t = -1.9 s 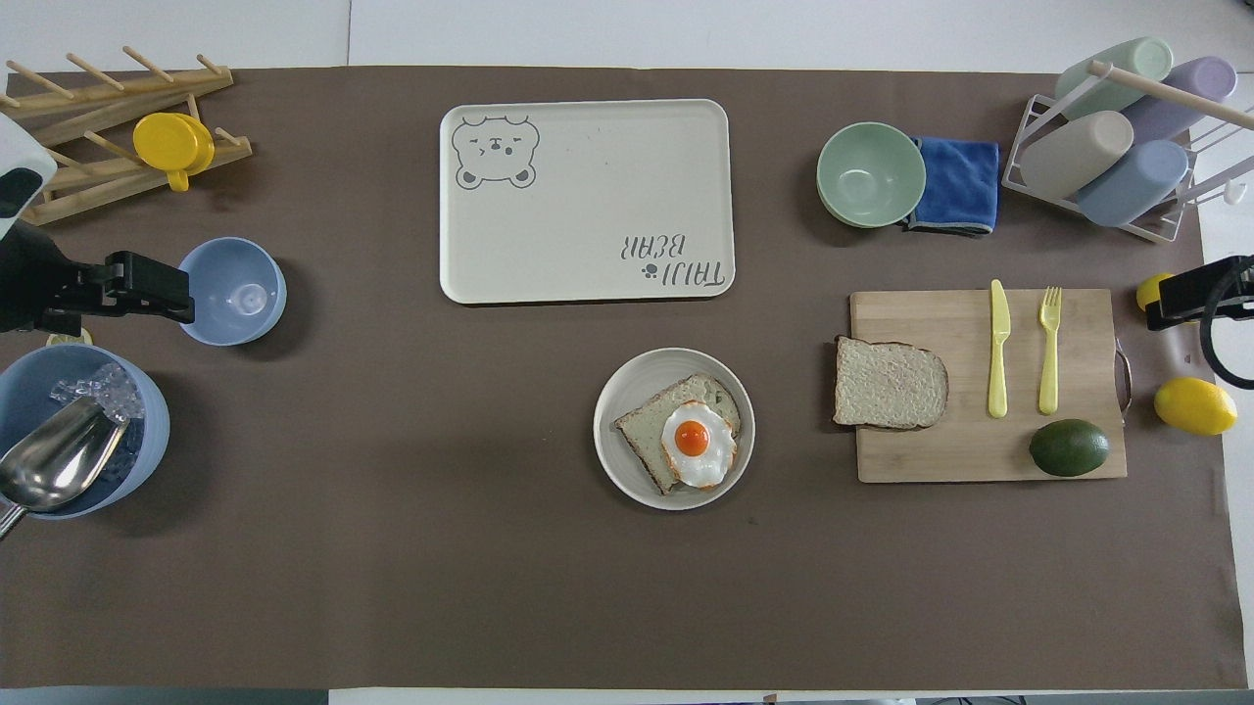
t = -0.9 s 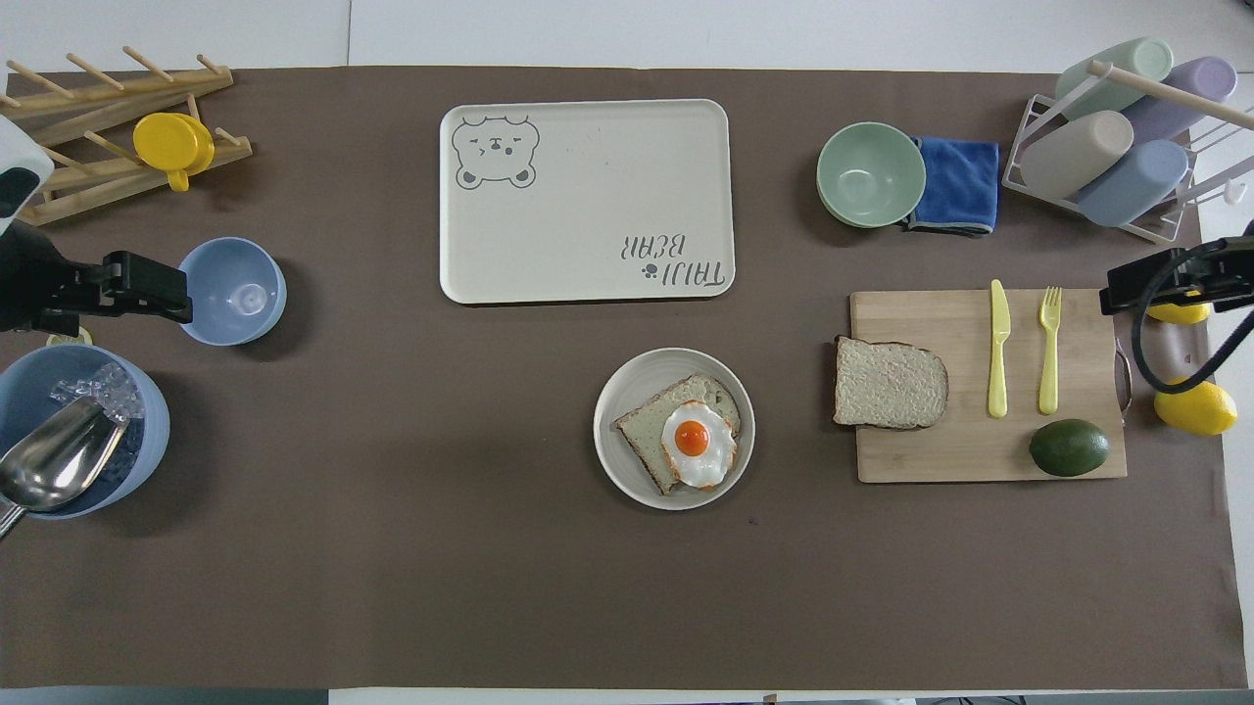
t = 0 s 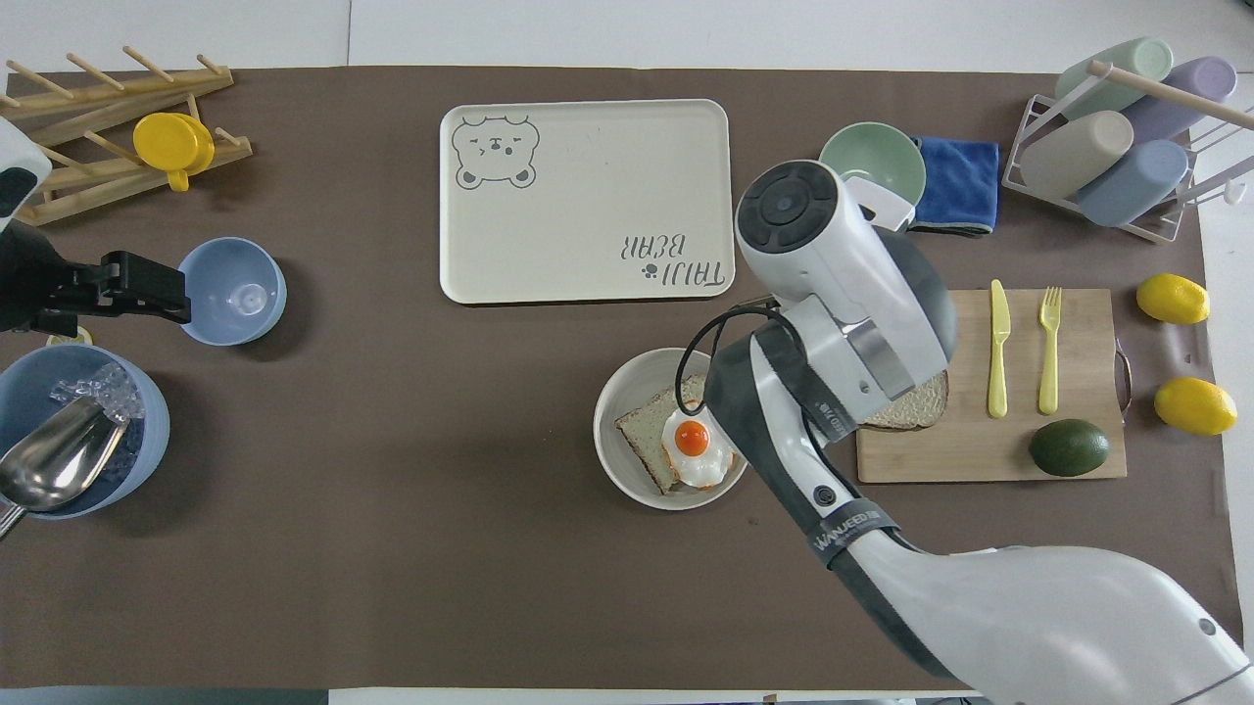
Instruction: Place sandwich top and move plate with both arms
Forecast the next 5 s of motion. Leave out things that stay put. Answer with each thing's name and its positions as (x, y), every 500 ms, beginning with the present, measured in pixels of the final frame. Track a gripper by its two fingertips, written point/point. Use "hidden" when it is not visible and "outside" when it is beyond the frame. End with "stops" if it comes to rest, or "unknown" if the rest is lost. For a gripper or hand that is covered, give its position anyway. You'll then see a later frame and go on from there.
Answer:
plain bread slice: (890, 384) (890, 384) (890, 384) (890, 384) (891, 385) (893, 386) (854, 378) (790, 380) (737, 407) (702, 421) (704, 411)
robot's right gripper: (870, 318)/(794, 333) (870, 350)/(801, 360) (881, 368)/(811, 376) (889, 378)/(818, 387) (888, 381)/(826, 389) (874, 387)/(854, 389) (869, 371)/(861, 372) (795, 384)/(787, 386) (698, 439)/(692, 442) (701, 411)/(695, 413) (682, 415)/(673, 418)

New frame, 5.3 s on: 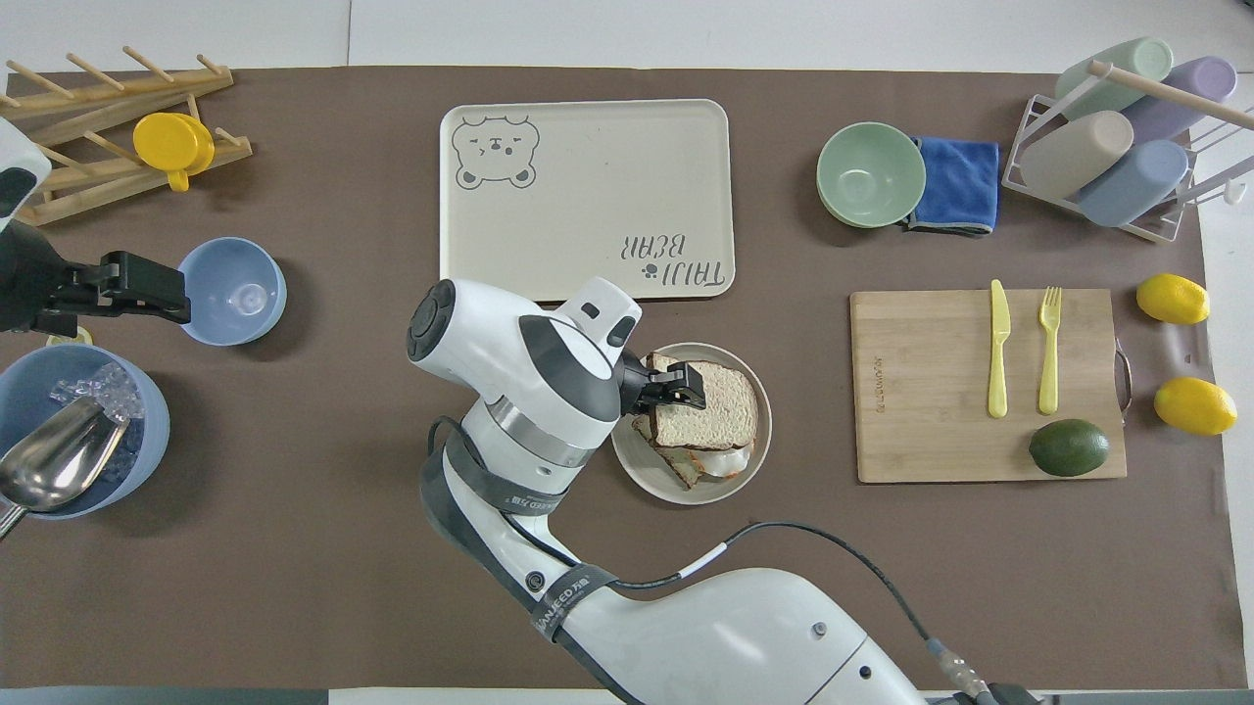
robot's left gripper: (178, 308)/(69, 323) (179, 316)/(71, 331) (187, 315)/(80, 330) (228, 289)/(132, 307) (358, 288)/(276, 311) (500, 288)/(430, 310) (580, 336)/(514, 348) (616, 381)/(552, 387) (622, 406)/(571, 409) (622, 412)/(587, 415) (621, 417)/(598, 418)
robot's right gripper: (697, 400)/(662, 407) (707, 385)/(631, 390) (769, 334)/(686, 336) (1022, 268)/(917, 259) (1128, 306)/(1018, 299) (1191, 339)/(1082, 329) (1177, 340)/(1070, 331) (1216, 331)/(1110, 328) outside/(1151, 317) (1235, 317)/(1128, 314) (1250, 319)/(1143, 314)

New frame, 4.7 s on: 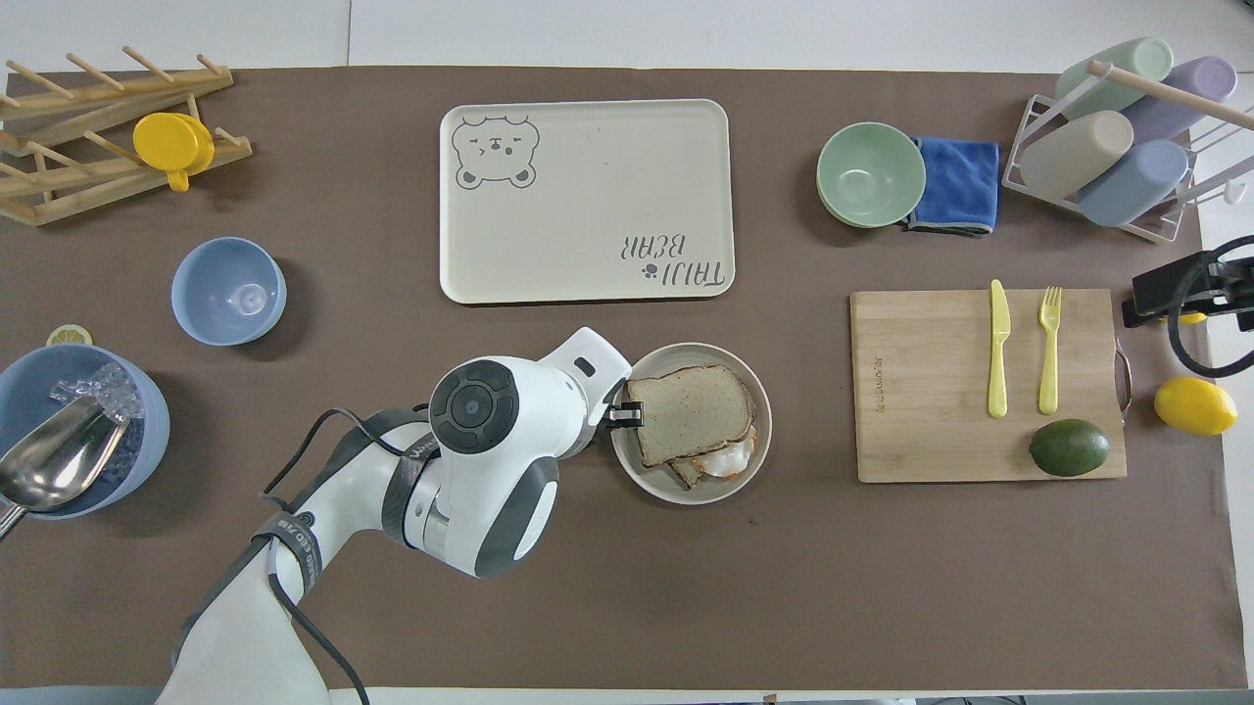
plain bread slice: (690, 413) (690, 413) (690, 413) (647, 354) (602, 269) (594, 206) (589, 175) stops
round white plate: (690, 423) (690, 423) (690, 423) (648, 367) (608, 282) (600, 219) (595, 189) stops
bread slice with fried egg: (696, 429) (696, 429) (696, 429) (655, 373) (614, 288) (605, 224) (600, 193) stops
robot's left gripper: (622, 416)/(595, 417) (625, 424)/(605, 425) (616, 423)/(614, 424) (568, 380)/(565, 381) (508, 278)/(506, 279) (521, 220)/(520, 221) (524, 212)/(522, 213) (536, 208)/(510, 225) (487, 173)/(432, 213) (317, 160)/(252, 207) (251, 170)/(183, 220)

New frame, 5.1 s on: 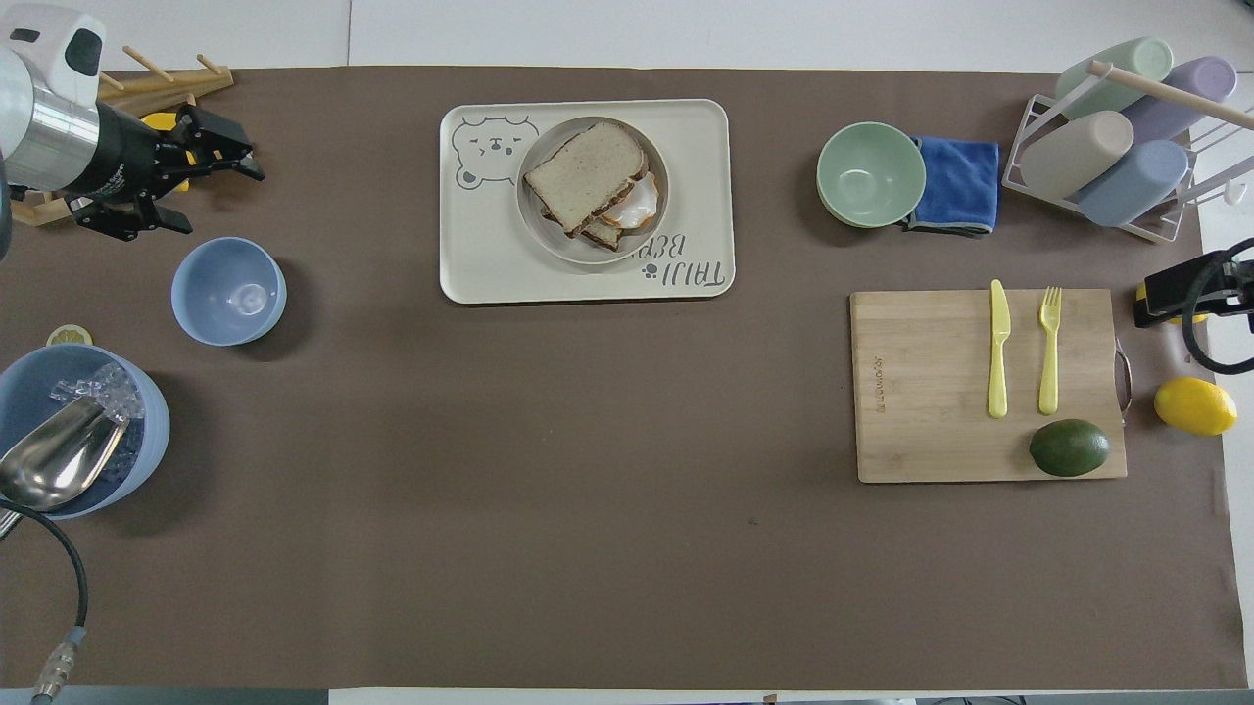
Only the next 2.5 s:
robot's left gripper: (247, 170)/(179, 220) (164, 193)/(77, 237) (68, 266)/outside (90, 330)/outside (96, 312)/outside (99, 308)/outside

